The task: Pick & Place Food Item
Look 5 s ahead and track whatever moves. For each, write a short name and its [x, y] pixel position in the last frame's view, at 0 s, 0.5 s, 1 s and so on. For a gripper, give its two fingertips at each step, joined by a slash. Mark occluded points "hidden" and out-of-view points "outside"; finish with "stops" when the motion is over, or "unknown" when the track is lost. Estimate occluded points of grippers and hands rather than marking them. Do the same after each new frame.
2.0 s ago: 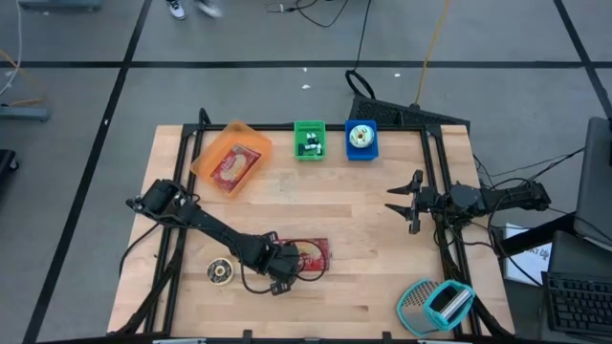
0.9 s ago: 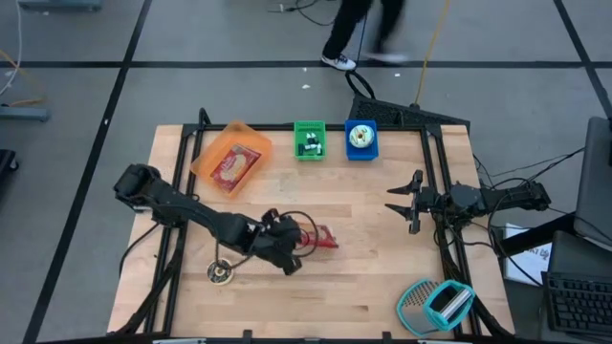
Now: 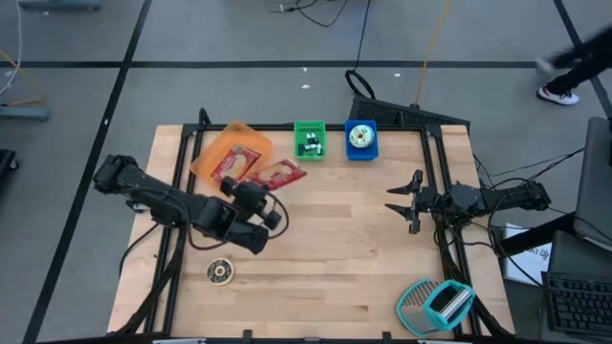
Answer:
red snack packet: [276, 177] [252, 163] [237, 159] [234, 163] stops
robot's left gripper: [270, 185]/[270, 185] [247, 172]/[247, 172] [230, 161]/[230, 161] [233, 172]/[233, 172] [239, 177]/[241, 178] [239, 183]/[251, 191] [255, 236]/[258, 250] [213, 261]/[223, 275] [211, 260]/[219, 275] [216, 258]/[224, 274] [206, 251]/[216, 265]

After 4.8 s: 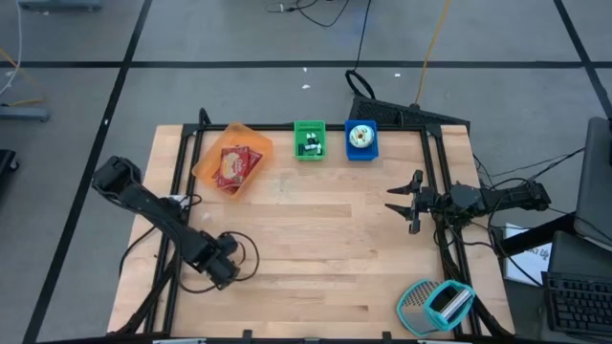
chocolate-topped donut: hidden hidden hidden hidden hidden [322, 222] [338, 187] [350, 177] stops
robot's left gripper: [210, 256]/[219, 271] [210, 254]/[219, 269] [216, 254]/[224, 269] [225, 261]/[228, 267] [279, 256]/[280, 258] [327, 212]/[327, 216] [339, 166]/[340, 169] [355, 168]/[356, 171] stops
robot's right gripper: [386, 203]/[387, 191] [386, 203]/[387, 191] [386, 203]/[387, 191] [386, 203]/[387, 191] [386, 203]/[387, 191] [386, 203]/[387, 191] [391, 196]/[392, 184] [384, 185]/[387, 175] [366, 185]/[375, 173] [353, 185]/[359, 172] [349, 181]/[355, 170]

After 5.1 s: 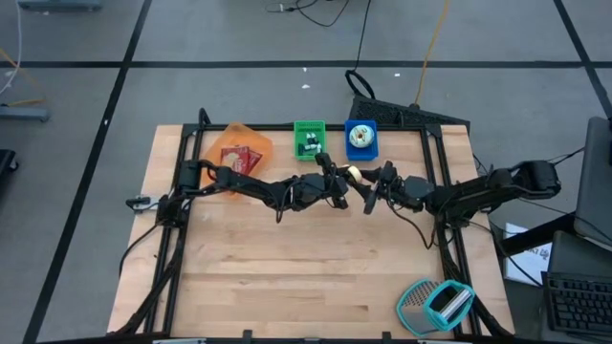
chocolate-topped donut: [354, 175] [354, 174] [357, 164] [358, 148] [359, 140] [359, 145] stops
robot's left gripper: [352, 166]/[353, 169] [351, 168]/[353, 174] [350, 180]/[350, 199] [346, 180]/[341, 197] stops
robot's right gripper: [349, 180]/[355, 171] [352, 179]/[354, 176] [356, 171]/[357, 169] [361, 151]/[362, 148] [360, 149]/[360, 146] [359, 154]/[359, 151] [362, 150]/[362, 148] [363, 151]/[363, 149] [363, 151]/[364, 145] [365, 145]/[369, 135] [364, 152]/[367, 143]

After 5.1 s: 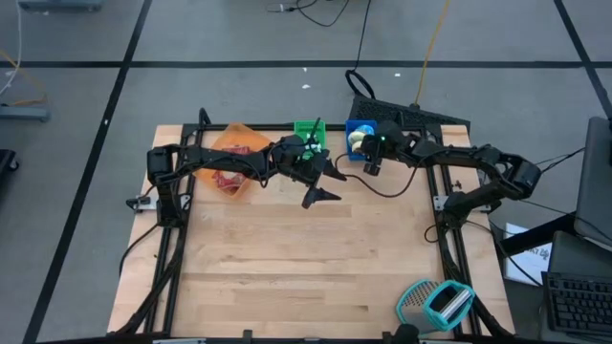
robot's left gripper: [346, 179]/[340, 198] [345, 180]/[340, 198] [345, 179]/[340, 198] [331, 165]/[327, 181] [293, 173]/[287, 191] [255, 176]/[250, 198] [246, 181]/[241, 202] [246, 185]/[240, 206] [247, 185]/[242, 207] [248, 202]/[241, 223] [249, 201]/[243, 222]
robot's right gripper: [363, 151]/[366, 142] [363, 149]/[369, 139] [367, 139]/[376, 127] [384, 140]/[394, 132] [390, 163]/[396, 151] [402, 164]/[409, 153] [395, 170]/[399, 159] [383, 197]/[382, 183] [390, 223]/[385, 206] [396, 231]/[391, 213] [403, 235]/[396, 217]

